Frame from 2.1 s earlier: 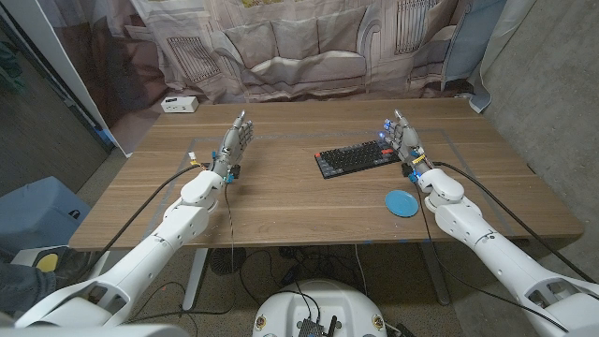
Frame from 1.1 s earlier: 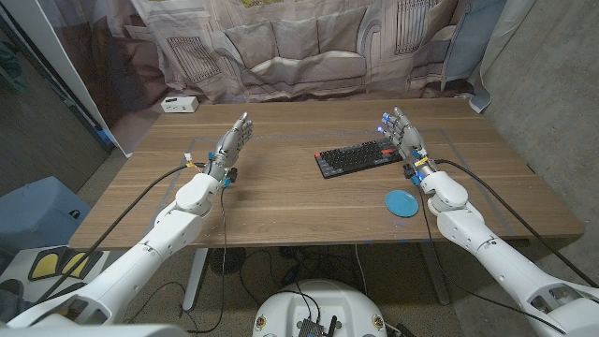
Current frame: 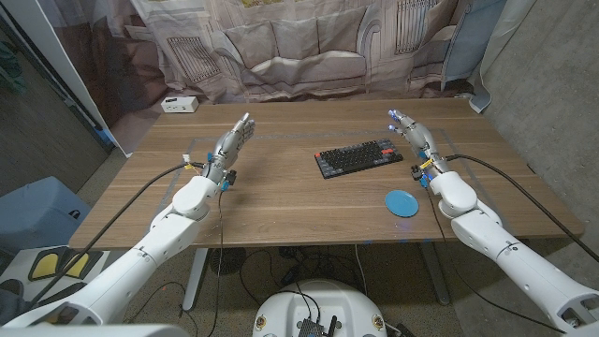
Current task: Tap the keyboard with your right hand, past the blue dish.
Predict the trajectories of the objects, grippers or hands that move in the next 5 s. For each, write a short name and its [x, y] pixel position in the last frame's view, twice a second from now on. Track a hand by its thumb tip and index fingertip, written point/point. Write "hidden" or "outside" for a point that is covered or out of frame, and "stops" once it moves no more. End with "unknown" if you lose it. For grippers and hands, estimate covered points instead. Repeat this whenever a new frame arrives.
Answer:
right robot hand: [394, 111]/[390, 112] [394, 115]/[396, 112] [394, 118]/[401, 112] [393, 121]/[403, 112] [391, 124]/[401, 114] [390, 126]/[398, 118] [388, 129]/[397, 122] [387, 130]/[396, 122] [384, 132]/[393, 125] [381, 135]/[391, 129] [383, 138]/[390, 132]

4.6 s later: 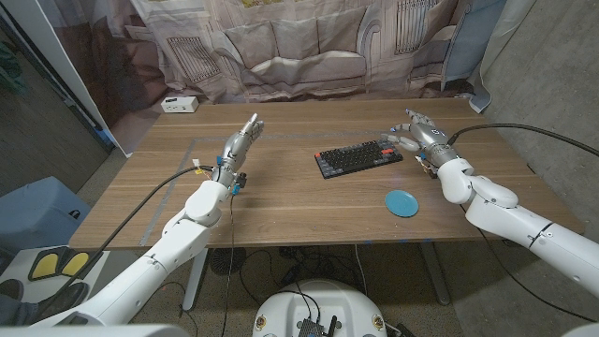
right robot hand: [381, 136]/[390, 130] [384, 139]/[390, 133] [384, 140]/[390, 135] [384, 142]/[389, 138] [384, 145]/[389, 141] [384, 148]/[389, 144] [382, 148]/[389, 146] [381, 149]/[389, 147] stops

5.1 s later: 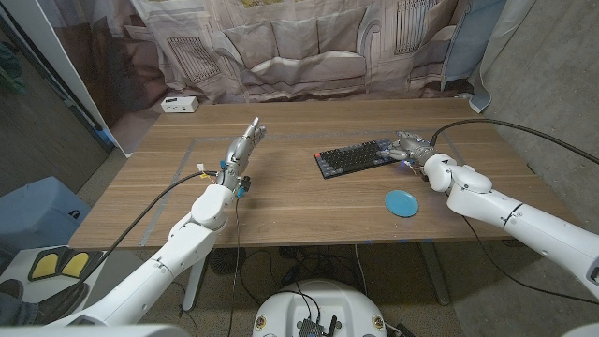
right robot hand: [377, 153]/[387, 150] [377, 153]/[387, 150] [376, 152]/[387, 148] [377, 149]/[387, 144] [378, 147]/[387, 140] [380, 145]/[388, 133] [382, 143]/[389, 126] [383, 141]/[389, 121] [380, 138]/[389, 119] [378, 135]/[389, 117] [377, 131]/[389, 115]

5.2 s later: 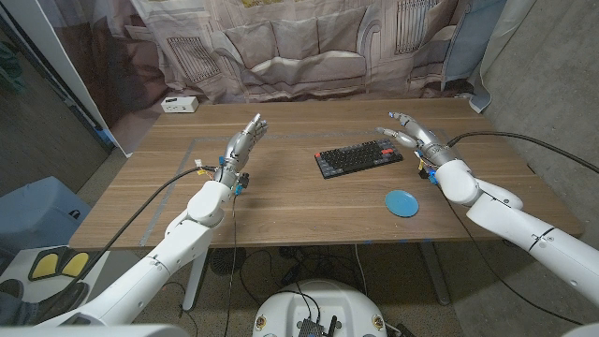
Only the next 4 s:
right robot hand: [377, 129]/[389, 114] [380, 123]/[390, 110] [385, 119]/[391, 110] [388, 115]/[391, 110] [392, 111]/[391, 113] [399, 111]/[393, 115] [405, 111]/[394, 116] stops

